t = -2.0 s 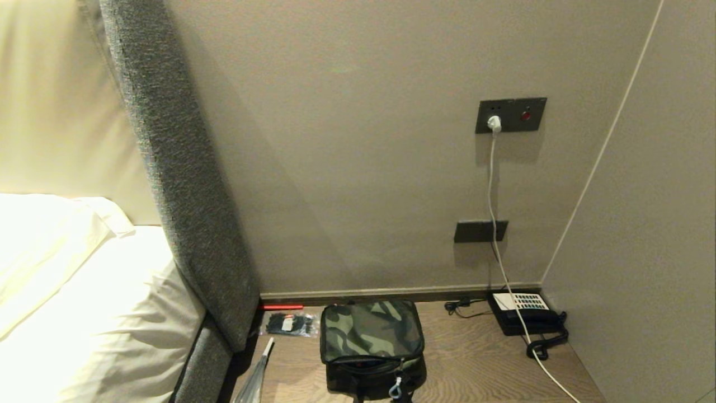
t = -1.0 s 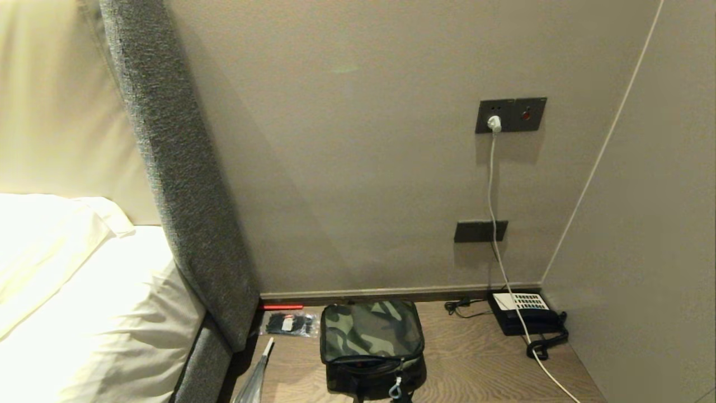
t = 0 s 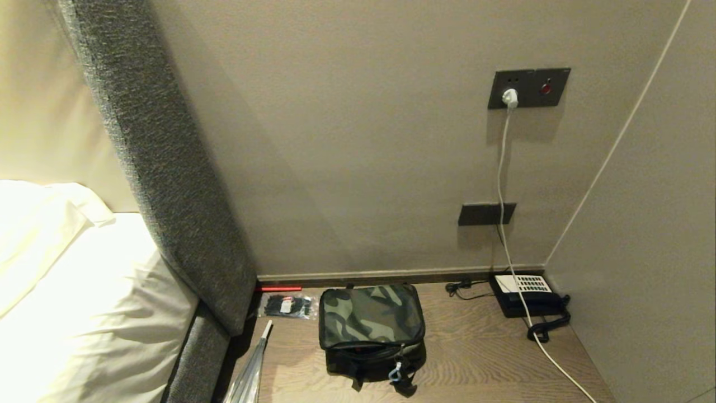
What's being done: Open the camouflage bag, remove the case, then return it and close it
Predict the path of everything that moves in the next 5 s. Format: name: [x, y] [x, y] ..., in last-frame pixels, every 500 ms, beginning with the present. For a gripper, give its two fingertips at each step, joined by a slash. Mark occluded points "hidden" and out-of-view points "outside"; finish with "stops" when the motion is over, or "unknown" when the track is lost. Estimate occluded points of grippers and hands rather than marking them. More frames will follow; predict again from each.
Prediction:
camouflage bag: [371, 332] [371, 316] [371, 299] [370, 284] [371, 269] [371, 254] [371, 240] stops
robot's right gripper: outside outside outside outside outside outside outside outside outside outside [527, 269]/[528, 269]

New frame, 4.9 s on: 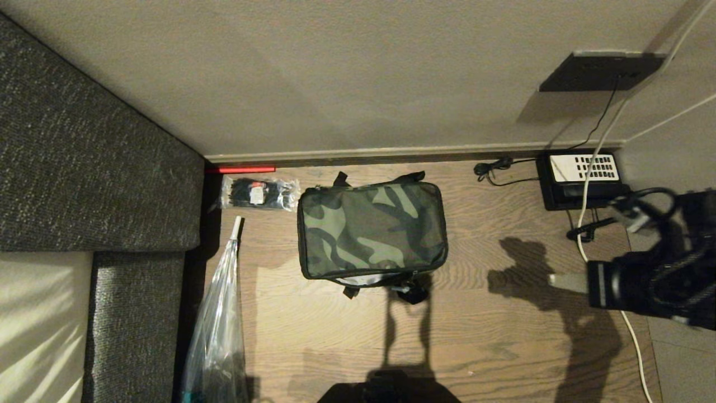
robot's right gripper: [551, 267]/[552, 267] [439, 270]/[444, 270] [401, 280]/[428, 278] [386, 279]/[420, 277] [381, 275]/[415, 275] [384, 270]/[420, 269] [384, 271]/[419, 272] [380, 277]/[415, 280] [378, 271]/[413, 272] [382, 272]/[410, 273] [392, 274]/[401, 274]

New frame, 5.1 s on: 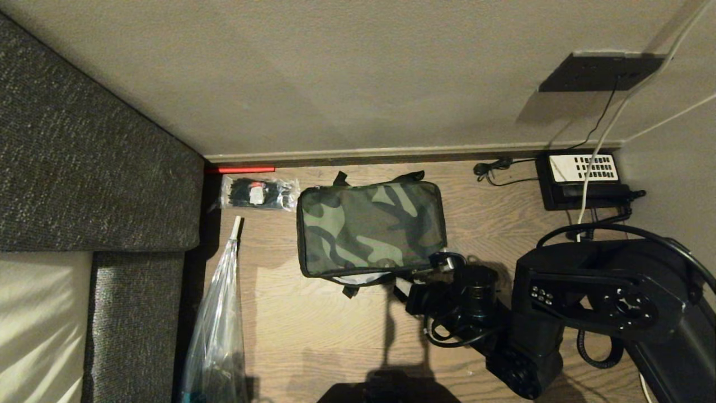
robot's right gripper: [392, 275]/[401, 275] [406, 283]/[415, 281] [421, 275]/[422, 275] [429, 279]/[430, 279] [423, 273]/[424, 273] [445, 283]/[446, 282] [451, 258]/[452, 257] [449, 243]/[450, 242] [436, 249]/[437, 248] [430, 260]/[431, 260] [426, 259]/[426, 259]

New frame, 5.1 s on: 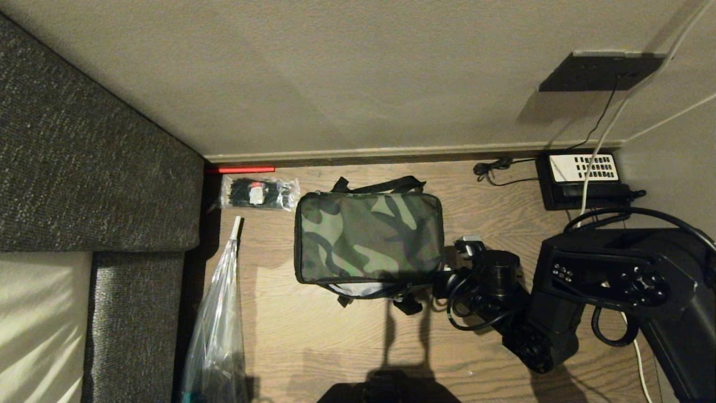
robot's right gripper: [425, 259]/[426, 259] [436, 268]/[437, 267] [438, 297]/[439, 296] [398, 303]/[416, 297] [382, 300]/[412, 290] [375, 297]/[409, 289] [370, 290]/[405, 284] [365, 290]/[400, 288] [361, 289]/[396, 287] [375, 293]/[411, 284] [388, 292]/[424, 281]

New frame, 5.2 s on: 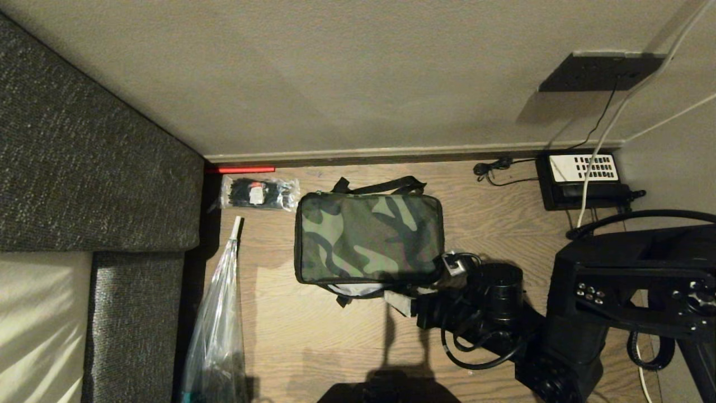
robot's right gripper: [378, 291]/[413, 284] [372, 297]/[406, 291] [367, 298]/[401, 293] [361, 289]/[395, 285] [361, 295]/[396, 287] [371, 294]/[389, 289] [386, 297]/[387, 296] [408, 292]/[409, 291] [433, 283]/[434, 282] [446, 278]/[446, 278] [460, 282]/[461, 281]

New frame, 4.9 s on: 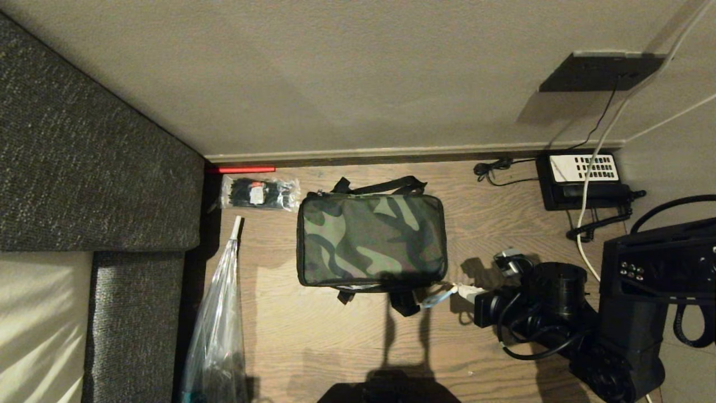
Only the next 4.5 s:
robot's right gripper: [458, 282]/[459, 282] [469, 275]/[470, 275] [475, 260]/[476, 260] [467, 250]/[468, 250] [459, 227]/[460, 227] [451, 213]/[451, 213] [450, 208]/[451, 208] [453, 195]/[454, 194] [454, 179]/[455, 179] [454, 171]/[454, 170]

